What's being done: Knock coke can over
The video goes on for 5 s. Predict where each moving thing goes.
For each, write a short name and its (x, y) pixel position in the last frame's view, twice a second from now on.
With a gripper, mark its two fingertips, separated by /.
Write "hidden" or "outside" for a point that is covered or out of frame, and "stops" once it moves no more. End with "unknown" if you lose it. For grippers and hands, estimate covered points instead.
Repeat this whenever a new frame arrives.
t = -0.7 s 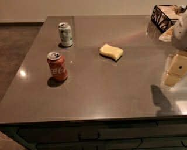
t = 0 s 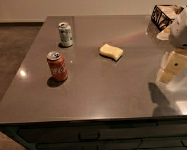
red coke can: (57, 67) (57, 67) (57, 67) (57, 67) (57, 67) (57, 66) (57, 66) (59, 65) (71, 62) (85, 60) (96, 60)
robot gripper: (161, 83)/(163, 64) (132, 79)/(134, 62) (102, 76)/(106, 60) (78, 74)/(82, 59) (63, 77)/(67, 62) (56, 76)/(61, 62) (50, 75)/(56, 62) (49, 72)/(54, 60) (61, 68)/(65, 56) (76, 65)/(79, 54) (88, 67)/(89, 56)

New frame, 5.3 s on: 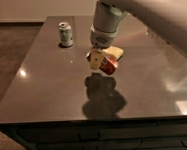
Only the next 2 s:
red coke can: (102, 61) (102, 64) (101, 67) (99, 69) (97, 71)
robot gripper: (93, 69)/(94, 57) (94, 73)/(95, 60) (94, 76)/(94, 63) (92, 79)/(93, 66) (90, 80)/(91, 67)

